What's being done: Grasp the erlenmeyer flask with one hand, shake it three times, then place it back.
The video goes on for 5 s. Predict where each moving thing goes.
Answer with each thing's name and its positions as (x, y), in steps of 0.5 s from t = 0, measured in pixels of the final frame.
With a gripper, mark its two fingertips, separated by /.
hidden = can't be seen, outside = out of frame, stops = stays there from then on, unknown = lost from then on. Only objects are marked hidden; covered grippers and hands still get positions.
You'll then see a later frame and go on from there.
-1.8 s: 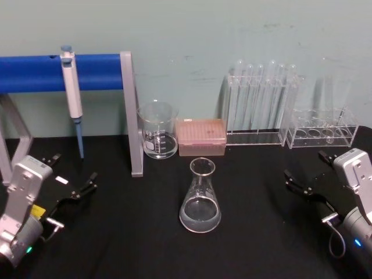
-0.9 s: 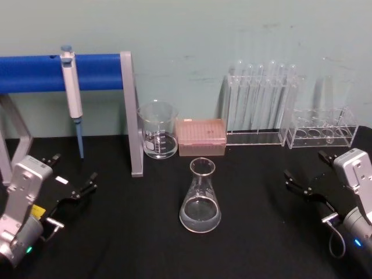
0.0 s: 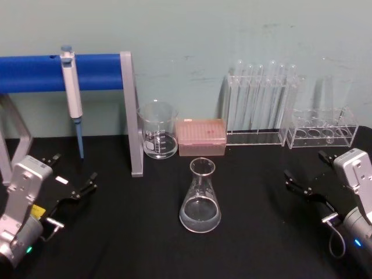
robot's right gripper: (288, 172)/(320, 153) (288, 172)/(320, 153) (289, 182)/(320, 162) (276, 196)/(304, 173) (255, 202)/(280, 177) (236, 205)/(259, 178) (222, 199)/(244, 173) (213, 191)/(233, 165) (204, 187)/(223, 161) (196, 186)/(214, 159) (189, 187)/(207, 160)

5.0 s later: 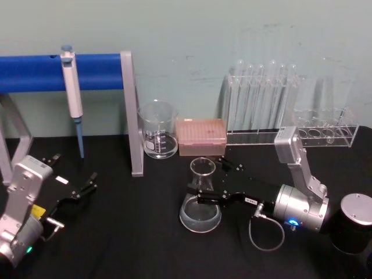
glass erlenmeyer flask: (201, 198) (201, 198) (201, 198) (201, 198) (201, 197) (201, 196) (205, 193) (220, 182) (235, 171) (243, 165) (228, 174)
robot's right gripper: (189, 187)/(207, 160) (186, 186)/(204, 160) (187, 186)/(205, 160) (187, 184)/(203, 161) (191, 178)/(199, 166) (191, 178)/(199, 166) (193, 173)/(202, 161) (209, 153)/(220, 143) (234, 139)/(247, 130) (239, 140)/(253, 132) (221, 149)/(234, 139)

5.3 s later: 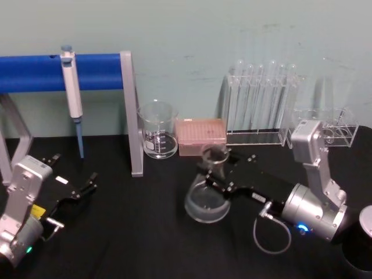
glass erlenmeyer flask: (209, 186) (192, 199) (197, 193) (226, 179) (263, 165) (285, 156) (242, 167) (205, 177) (188, 187) (207, 174) (251, 153)
robot's right gripper: (199, 165)/(210, 152) (178, 182)/(188, 167) (183, 175)/(193, 160) (220, 149)/(233, 138) (271, 132)/(285, 125) (286, 129)/(300, 122) (241, 138)/(255, 129) (191, 159)/(202, 146) (178, 166)/(188, 152) (195, 153)/(206, 140) (246, 128)/(260, 119)

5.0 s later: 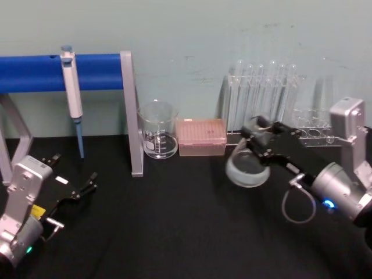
glass erlenmeyer flask: (251, 153) (281, 147) (284, 146) (265, 150) (237, 158) (214, 168) (206, 177) (203, 189) (202, 195) (201, 199) (201, 199)
robot's right gripper: (246, 128)/(260, 119) (281, 122)/(296, 116) (281, 121)/(296, 114) (261, 125)/(275, 117) (228, 134)/(240, 125) (206, 145)/(218, 134) (197, 156)/(208, 145) (194, 168)/(204, 157) (192, 175)/(201, 164) (190, 179)/(200, 167) (191, 180)/(200, 168)

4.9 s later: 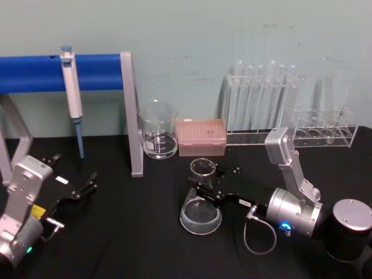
robot's right gripper: (191, 180)/(200, 168) (191, 180)/(200, 169) (190, 182)/(201, 169) (186, 188)/(206, 164) (186, 188)/(206, 163) (191, 191)/(212, 166) (213, 207)/(233, 181) (263, 174)/(290, 158) (266, 156)/(295, 144) (246, 159)/(275, 147) (243, 159)/(272, 147)

